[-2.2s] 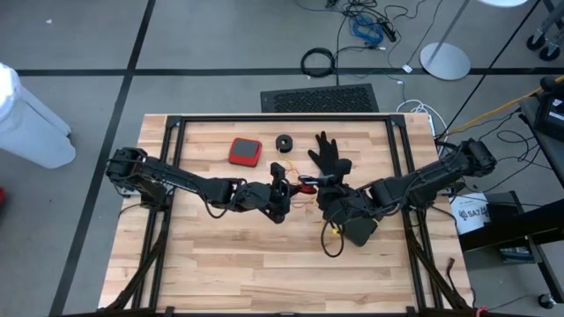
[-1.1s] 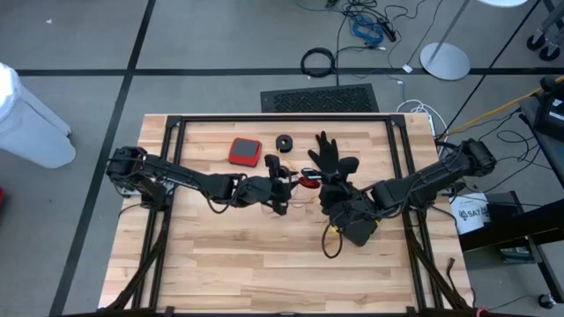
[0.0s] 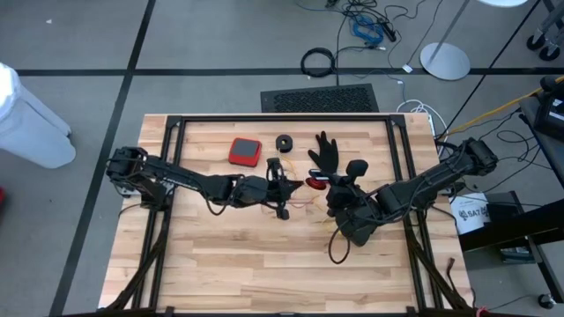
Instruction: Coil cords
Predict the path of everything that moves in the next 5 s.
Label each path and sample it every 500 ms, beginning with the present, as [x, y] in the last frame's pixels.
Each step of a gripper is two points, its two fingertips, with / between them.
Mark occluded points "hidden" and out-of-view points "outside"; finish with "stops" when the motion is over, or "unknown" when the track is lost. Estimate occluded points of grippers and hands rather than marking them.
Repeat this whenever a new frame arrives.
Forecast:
robot's left gripper: [304, 182]/[304, 183] [311, 201]/[311, 201] [310, 184]/[310, 184] [292, 169]/[292, 169] [300, 186]/[300, 186] [302, 208]/[302, 208] [287, 198]/[287, 198] [292, 199]/[293, 212] [301, 183]/[306, 197] [301, 164]/[308, 175] [303, 174]/[306, 182]
robot's right gripper: [327, 174]/[327, 174] [324, 168]/[324, 168] [315, 170]/[315, 170] [325, 176]/[325, 176] [331, 169]/[331, 169] [327, 167]/[327, 167] [330, 164]/[330, 164] [333, 163]/[333, 163] [330, 166]/[330, 166] stops

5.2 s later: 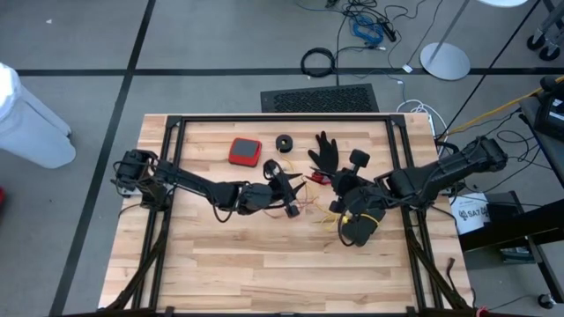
red wire: [308, 188] [308, 188] [308, 188] [307, 188] [305, 187] [302, 186] [303, 188] [304, 189] [301, 186] [299, 187] [297, 189]
robot's left gripper: [303, 174]/[306, 181] [302, 173]/[306, 181] [302, 174]/[302, 174] [309, 189]/[309, 189] [311, 196]/[311, 196] [292, 166]/[292, 166] [301, 191]/[301, 191] [297, 201]/[297, 201] [286, 178]/[287, 181] [298, 179]/[302, 197] [302, 162]/[308, 176]
robot's right gripper: [327, 172]/[327, 172] [326, 172]/[326, 172] [327, 171]/[327, 171] [326, 167]/[326, 167] [326, 166]/[326, 166] [330, 165]/[330, 165] [334, 160]/[334, 160] [329, 156]/[329, 156] [328, 159]/[328, 159] stops

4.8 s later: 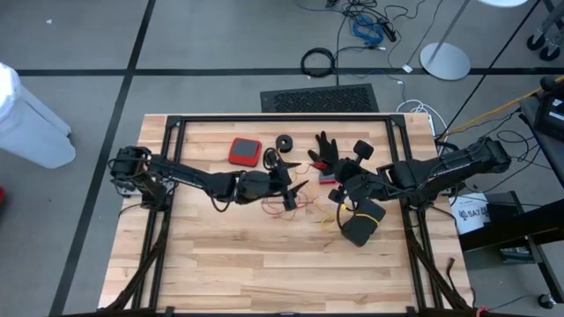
robot's left gripper: [302, 164]/[308, 181] [305, 162]/[310, 175] [304, 162]/[307, 170] [304, 164]/[304, 165] [309, 169]/[309, 169] [316, 186]/[316, 186] [303, 163]/[303, 163] [296, 155]/[296, 155] [300, 183]/[300, 183] [290, 172]/[291, 176] [310, 169]/[316, 185]
robot's right gripper: [329, 162]/[329, 162] [326, 163]/[326, 163] [322, 166]/[322, 166] [323, 167]/[323, 167] [331, 165]/[331, 165] [321, 152]/[321, 152] [324, 163]/[324, 163] [340, 165]/[340, 165] [332, 156]/[332, 156] [333, 152]/[333, 152] [336, 151]/[336, 151]

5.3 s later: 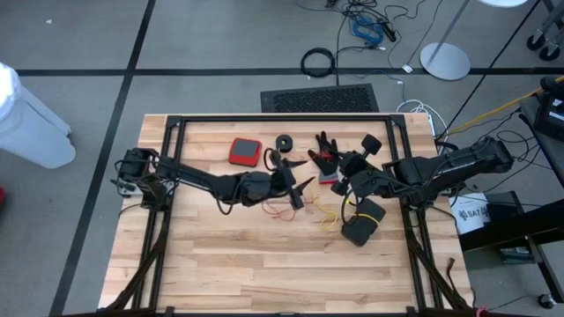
robot's left gripper: [308, 161]/[315, 176] [307, 154]/[314, 166] [307, 156]/[312, 164] [308, 160]/[309, 160] [317, 177]/[317, 177] [307, 167]/[307, 167] [299, 151]/[299, 151] [311, 190]/[311, 190] [301, 170]/[301, 172] [308, 174]/[311, 186] [304, 155]/[311, 166]
robot's right gripper: [334, 153]/[334, 153] [329, 156]/[329, 156] [326, 159]/[326, 159] [328, 160]/[328, 160] [334, 156]/[334, 156] [322, 153]/[322, 153] [338, 164]/[338, 164] [333, 148]/[333, 148] [325, 150]/[325, 150] [325, 154]/[325, 154] [322, 161]/[322, 161]

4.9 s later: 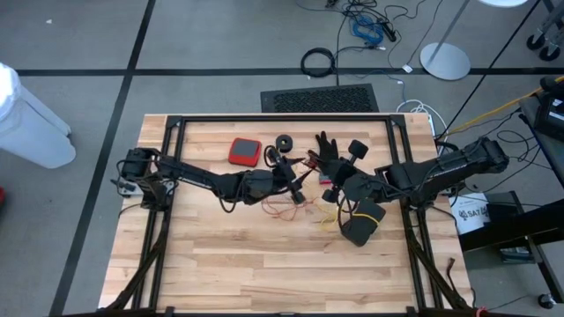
robot's left gripper: [306, 158]/[312, 169] [310, 162]/[313, 169] [308, 159]/[308, 159] [311, 172]/[311, 172] [309, 174]/[309, 174] [296, 149]/[296, 149] [305, 178]/[305, 178] [301, 172]/[301, 172] [293, 166]/[295, 172] [301, 163]/[307, 177] [302, 164]/[308, 179]
robot's right gripper: [322, 160]/[322, 160] [322, 162]/[322, 162] [325, 164]/[325, 164] [329, 156]/[329, 156] [321, 148]/[321, 148] [332, 160]/[332, 160] [337, 150]/[337, 150] [327, 146]/[327, 146] [327, 149]/[327, 149] [327, 152]/[327, 152] [326, 156]/[326, 156]

